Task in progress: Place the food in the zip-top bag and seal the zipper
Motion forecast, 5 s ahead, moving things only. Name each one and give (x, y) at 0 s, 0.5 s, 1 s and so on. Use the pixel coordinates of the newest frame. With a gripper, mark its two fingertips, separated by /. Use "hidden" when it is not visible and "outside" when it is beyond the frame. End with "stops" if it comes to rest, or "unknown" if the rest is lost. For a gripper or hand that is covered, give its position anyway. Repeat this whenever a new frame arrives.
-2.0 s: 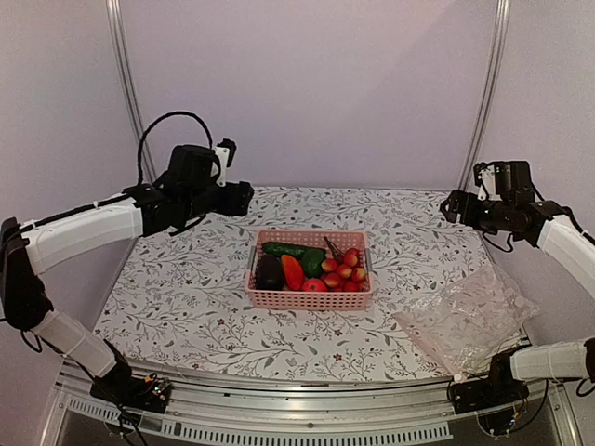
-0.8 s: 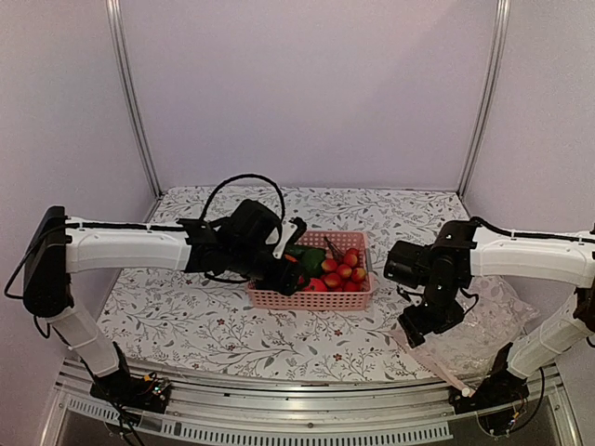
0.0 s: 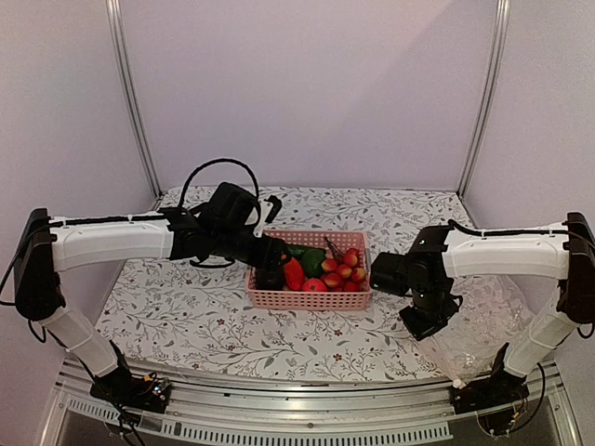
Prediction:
clear zip-top bag: (474, 325) (465, 273) (432, 245) (431, 244) (430, 243) (413, 226) (404, 222) (402, 225) (395, 213) (400, 204) (398, 200)
robot's left gripper: (267, 250)/(290, 258) (295, 225)/(316, 224) (309, 232)/(324, 227) (323, 244)/(335, 238) (325, 247)/(338, 240) (346, 202)/(367, 196) (370, 222)/(384, 218) (378, 213)/(378, 213) (375, 206)/(375, 206) (368, 210)/(370, 209) (338, 205)/(363, 201)
robot's right gripper: (431, 331)/(431, 331) (432, 249)/(432, 249) (411, 228)/(411, 228) (410, 228)/(410, 228) (409, 230)/(409, 230) (401, 205)/(401, 205) (391, 204)/(391, 204) (380, 218)/(397, 217) (392, 217)/(394, 217) (423, 185)/(423, 185) (422, 190)/(422, 190)

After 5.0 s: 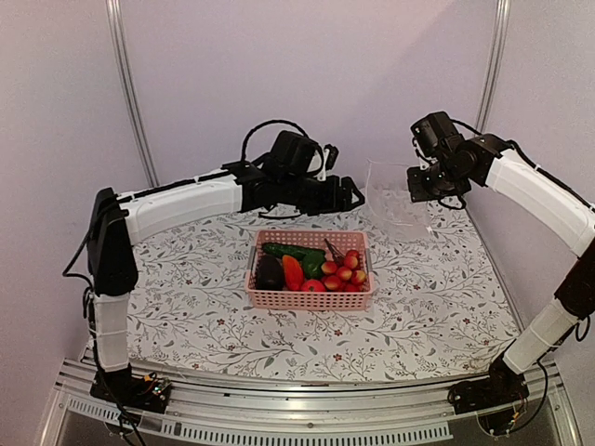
clear zip-top bag: (398, 200) (394, 203) (392, 208) (394, 212) (386, 211) (383, 212) (408, 218) (426, 209) (397, 200) (396, 200) (405, 208)
dark purple eggplant: (269, 273) (269, 273) (269, 273) (269, 260) (321, 190) (358, 177) (358, 183) (367, 192) (363, 185) (366, 202) (368, 210)
robot's left gripper: (338, 205)/(363, 201) (265, 251)/(296, 252) (256, 273)/(286, 274) (258, 265)/(279, 265) (300, 184)/(320, 180) (346, 182)/(362, 179) (344, 194)/(360, 187) (355, 203)/(371, 200) (346, 196)/(362, 198) (353, 211)/(368, 214) (353, 216)/(368, 214)
robot's right gripper: (422, 190)/(422, 190) (412, 195)/(412, 195) (406, 199)/(406, 199) (408, 206)/(408, 206) (396, 202)/(396, 202) (382, 199)/(382, 199) (383, 188)/(383, 188) (382, 180)/(382, 180) (384, 181)/(384, 181) (382, 187)/(382, 187) (386, 194)/(386, 194)

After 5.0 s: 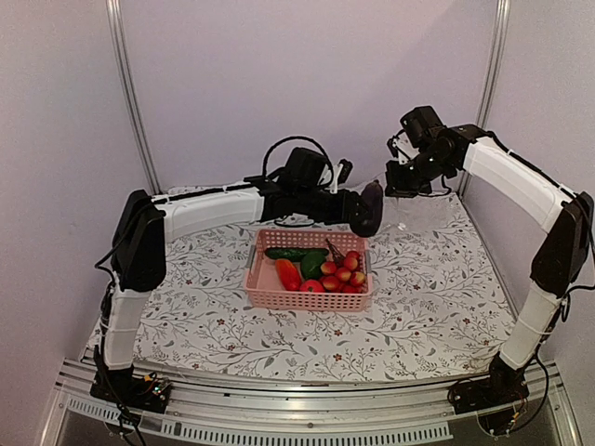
clear zip-top bag: (405, 207) (399, 217) (402, 227) (395, 225) (398, 226) (399, 226) stops
dark purple eggplant: (368, 210) (368, 204) (381, 226) (412, 235) (411, 235) (411, 235) (411, 235) (409, 235) stops
bunch of red lychees: (342, 271) (342, 271) (342, 271) (342, 271) (342, 271) (342, 271) (342, 271) (341, 273) (339, 249) (339, 200) (363, 175)
robot's left gripper: (354, 215)/(370, 214) (357, 210)/(369, 201) (344, 201)/(363, 188) (309, 204)/(330, 198) (311, 243)/(329, 239) (321, 246)/(334, 241) (332, 242)/(337, 239) (333, 245)/(337, 243) (338, 218)/(339, 218) (328, 151)/(330, 151) (339, 132)/(340, 131)
robot's right gripper: (387, 194)/(387, 194) (377, 203)/(377, 203) (386, 204)/(386, 204) (391, 212)/(391, 212) (394, 213)/(394, 213) (395, 215)/(395, 215) (396, 215)/(396, 215) (397, 214)/(397, 214) (400, 215)/(400, 215) (402, 216)/(402, 216) (400, 211)/(400, 211)

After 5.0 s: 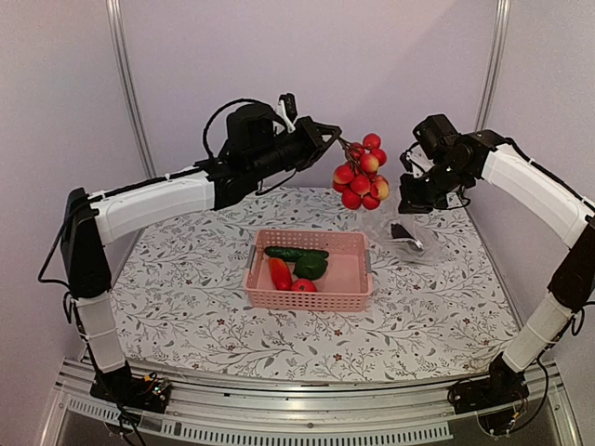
clear zip-top bag: (402, 229) (403, 232) (415, 236) (415, 234) (410, 234) (406, 232) (409, 229) (401, 226) (392, 223) (389, 218) (383, 211)
dark purple eggplant: (405, 238) (409, 242) (431, 251) (427, 249) (421, 249) (418, 249) (423, 240) (412, 238) (403, 236) hidden hidden
bunch of red lychees: (362, 174) (376, 191) (377, 212) (379, 215) (376, 217) (372, 219) (385, 230) (385, 227) (383, 223) (384, 221) (380, 215)
robot's left gripper: (338, 133)/(339, 132) (352, 153)/(353, 152) (354, 177)/(354, 177) (368, 183)/(369, 183) (364, 179)/(365, 180) (359, 182)/(360, 182) (376, 194)/(377, 195) (388, 191)/(389, 192) (374, 182)/(376, 182) (332, 159)/(354, 155) (308, 227)/(322, 223)
robot's right gripper: (400, 211)/(400, 211) (401, 205)/(401, 205) (404, 200)/(404, 200) (405, 196)/(405, 196) (400, 198)/(400, 198) (396, 194)/(396, 194) (395, 193)/(395, 193) (391, 193)/(391, 193) (387, 191)/(387, 191) (388, 181)/(388, 181) (382, 174)/(382, 174)

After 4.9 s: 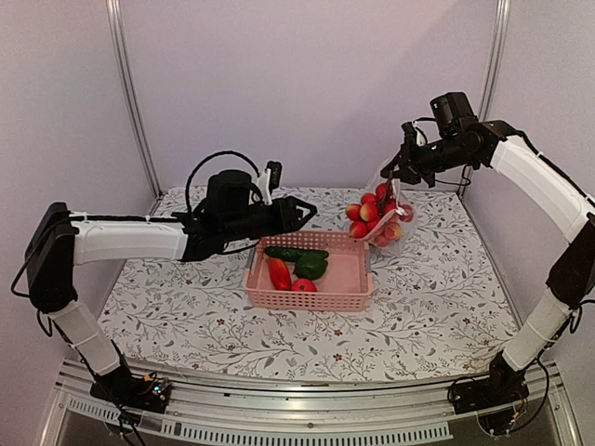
clear zip-top bag: (383, 211) (385, 208) (385, 208) (383, 209) (383, 208) (391, 211) (412, 226) (409, 228) (407, 231) stops
bunch of red lychees: (379, 216) (383, 214) (386, 215) (382, 216) (381, 221) (391, 236) (422, 257) (420, 258) stops
green pepper: (311, 267) (311, 267) (311, 267) (311, 267) (311, 267) (311, 267) (311, 267) (311, 267) (311, 267) (313, 266) (324, 218)
orange-red mango: (279, 274) (279, 274) (279, 274) (279, 274) (279, 274) (279, 274) (279, 274) (279, 274) (277, 275) (270, 278) (266, 279)
robot's left gripper: (303, 213)/(316, 210) (337, 221)/(349, 216) (348, 228)/(357, 225) (351, 230)/(356, 227) (354, 216)/(354, 216) (356, 177)/(356, 177) (332, 192)/(351, 186) (282, 247)/(309, 249) (298, 252)/(326, 260) (299, 271)/(319, 280) (310, 235)/(323, 239)
robot's right gripper: (383, 174)/(383, 174) (381, 174)/(381, 174) (380, 173)/(380, 173) (378, 173)/(378, 173) (392, 179)/(392, 179) (420, 188)/(420, 188) (425, 186)/(425, 186) (421, 192)/(421, 192) (415, 196)/(415, 196) stops

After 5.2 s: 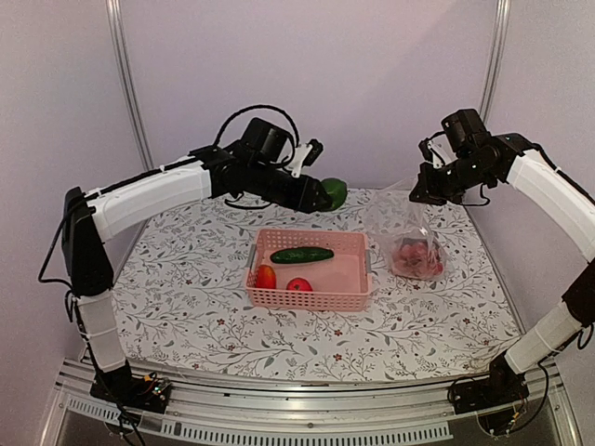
green pepper: (330, 194) (376, 188) (386, 226) (395, 250) (392, 257) stops
red tomato: (299, 288) (299, 288) (299, 288) (299, 288) (299, 288) (300, 284) (314, 245) (347, 193) (374, 238) (381, 250) (381, 250)
robot's left gripper: (318, 203)/(331, 206) (362, 192)/(373, 194) (366, 206)/(389, 209) (314, 210)/(339, 218) (291, 268)/(318, 274) (286, 286)/(309, 288) (303, 245)/(319, 245) (350, 182)/(362, 183) (358, 199)/(386, 203) (280, 207)/(310, 207) (260, 267)/(288, 269)

